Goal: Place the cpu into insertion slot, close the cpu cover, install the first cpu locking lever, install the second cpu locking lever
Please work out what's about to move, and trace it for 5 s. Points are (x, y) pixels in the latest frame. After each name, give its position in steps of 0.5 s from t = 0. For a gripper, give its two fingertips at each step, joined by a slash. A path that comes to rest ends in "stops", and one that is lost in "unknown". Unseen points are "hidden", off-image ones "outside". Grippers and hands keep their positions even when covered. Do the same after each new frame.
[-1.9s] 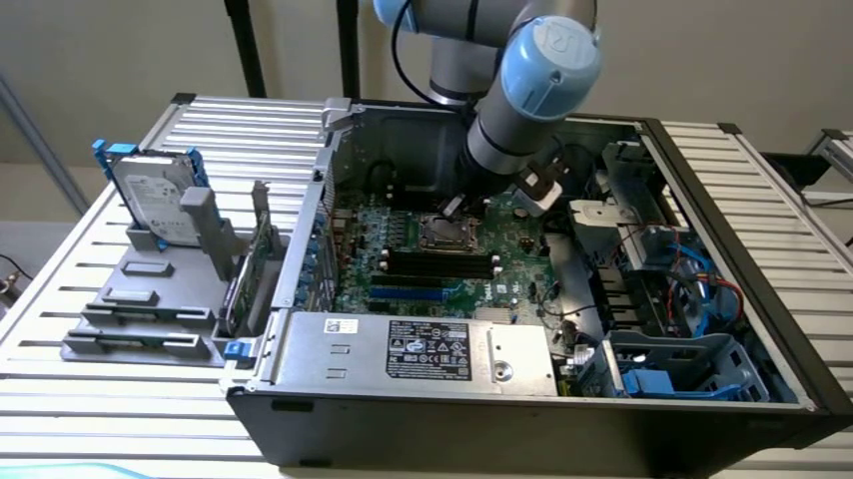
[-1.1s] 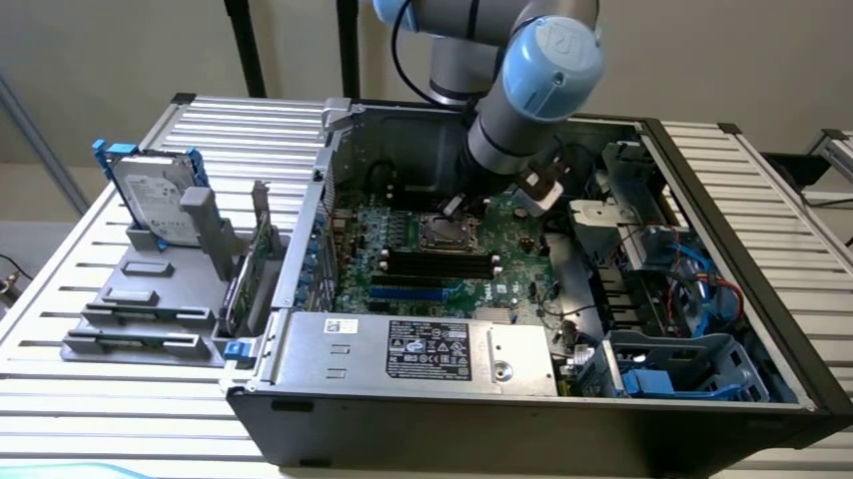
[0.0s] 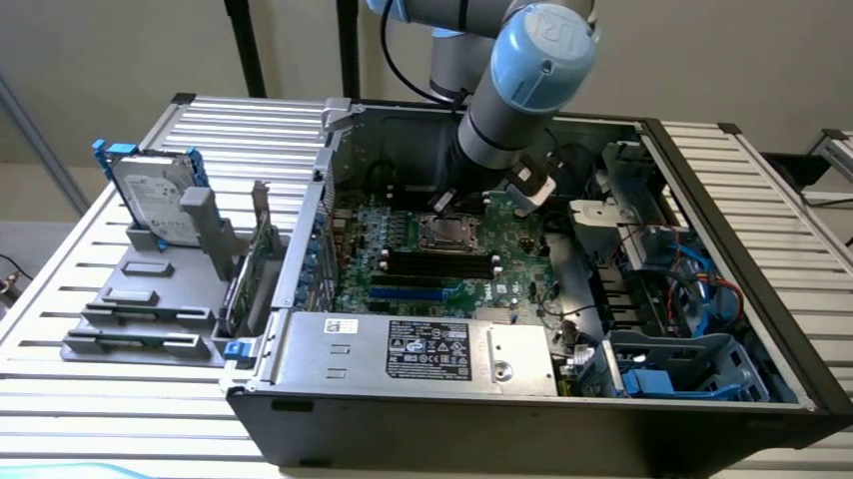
gripper: (449, 212)/(449, 212) (449, 212)/(449, 211) (449, 211)/(449, 211) (449, 210)/(449, 210) (449, 210)/(449, 210) (450, 213)/(450, 212) (452, 213)/(452, 212) (452, 215)/(453, 214) (449, 219)/(449, 219) (441, 226)/(441, 225) (427, 228)/(427, 228)

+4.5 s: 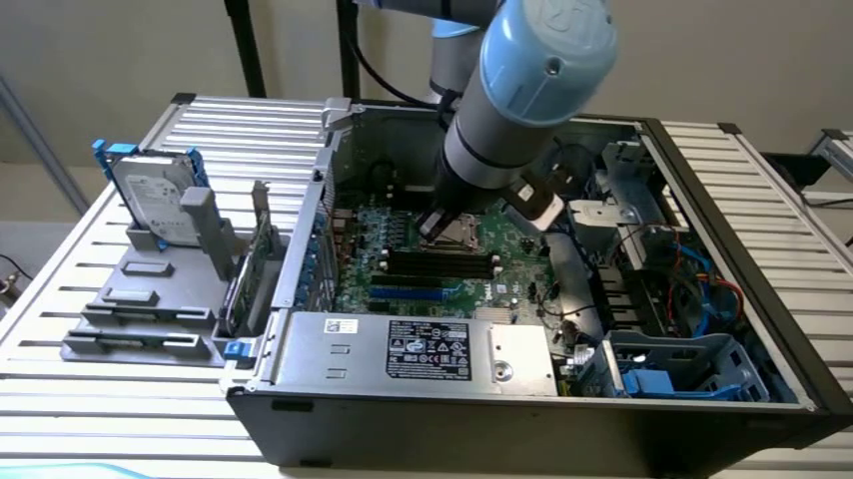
metal cpu locking lever: (457, 236) (454, 236) (451, 237) (451, 238) (449, 239) (448, 240) (447, 242) stops
gripper: (441, 226)/(441, 225) (427, 228)/(427, 228) (425, 230)/(426, 230) (424, 231)/(424, 230) (422, 232)/(422, 231) (420, 234)/(420, 234) (417, 236)/(417, 235) (415, 239)/(415, 238) (414, 242)/(414, 242) stops

